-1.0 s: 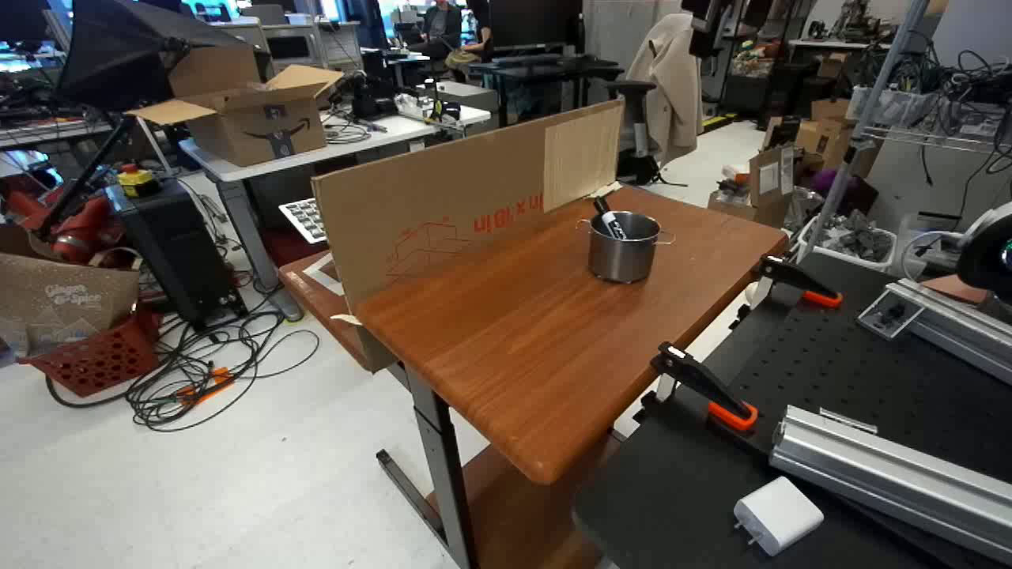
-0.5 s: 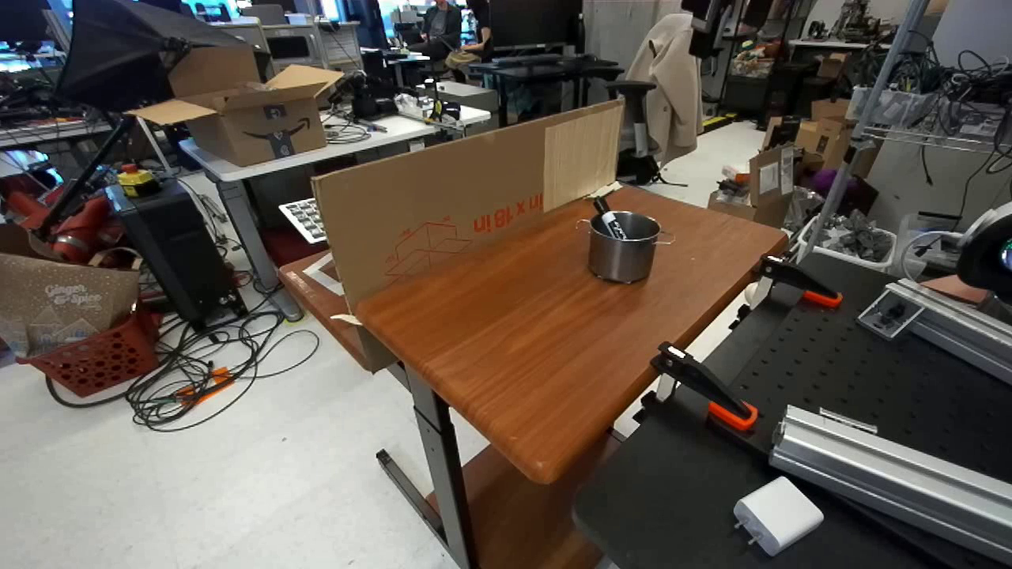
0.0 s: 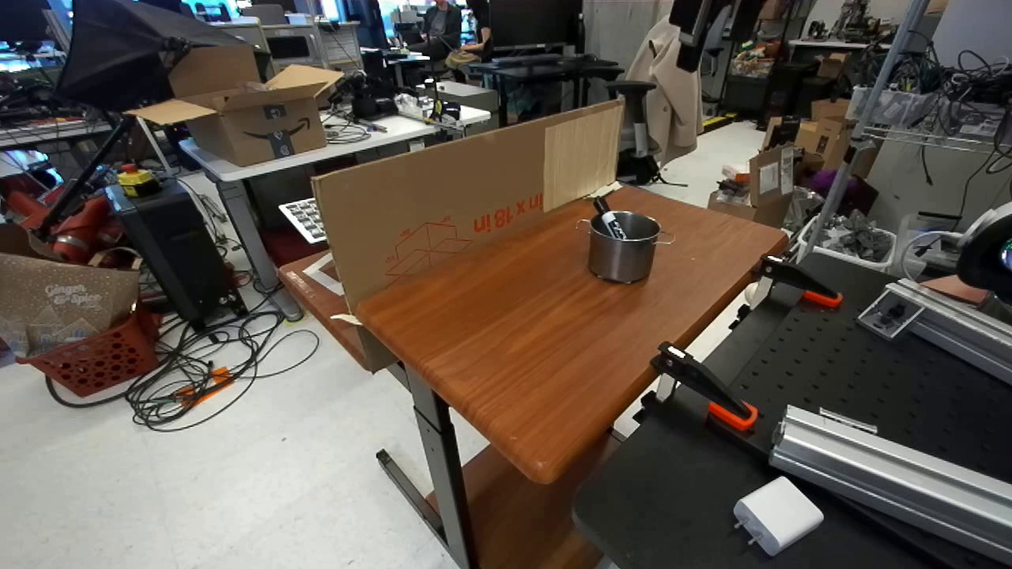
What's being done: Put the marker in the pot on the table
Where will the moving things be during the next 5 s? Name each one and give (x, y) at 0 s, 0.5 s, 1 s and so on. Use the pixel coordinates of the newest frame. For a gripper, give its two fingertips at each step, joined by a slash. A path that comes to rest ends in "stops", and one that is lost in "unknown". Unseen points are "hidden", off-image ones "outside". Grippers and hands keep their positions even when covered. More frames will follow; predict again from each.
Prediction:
black and white marker: (617, 231) (617, 231) (617, 231) (617, 231) (617, 231) (619, 231) (622, 228) (619, 222) (620, 187) (630, 170) (645, 173)
gripper: (736, 39)/(688, 67) (680, 102)/(639, 126) (631, 145)/(594, 168) (610, 179)/(579, 201) (608, 190)/(580, 213) (604, 202)/(589, 215) (599, 205)/(594, 210) (598, 199)/(592, 203) (598, 158)/(592, 159) (621, 125)/(614, 125) (636, 140)/(629, 142)

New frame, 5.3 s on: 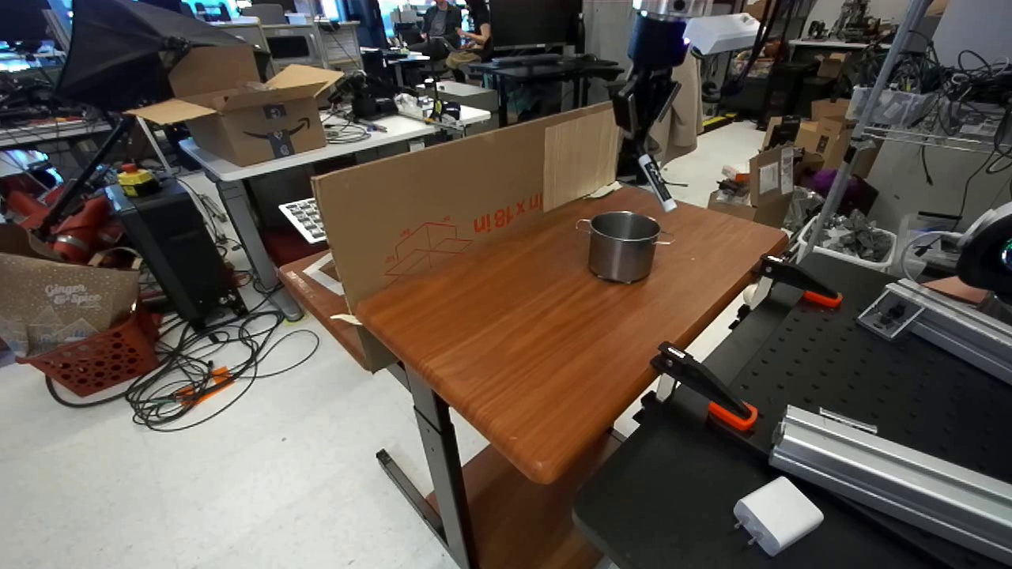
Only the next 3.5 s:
black and white marker: (653, 175) (640, 193) (632, 203) (626, 211) (621, 218) (627, 216) stops
gripper: (635, 151)/(628, 154) (620, 169)/(614, 173) (604, 188)/(598, 192) (595, 211)/(589, 215) (591, 211)/(580, 220) (594, 201)/(570, 221) (595, 199)/(570, 220) (598, 187)/(572, 208)

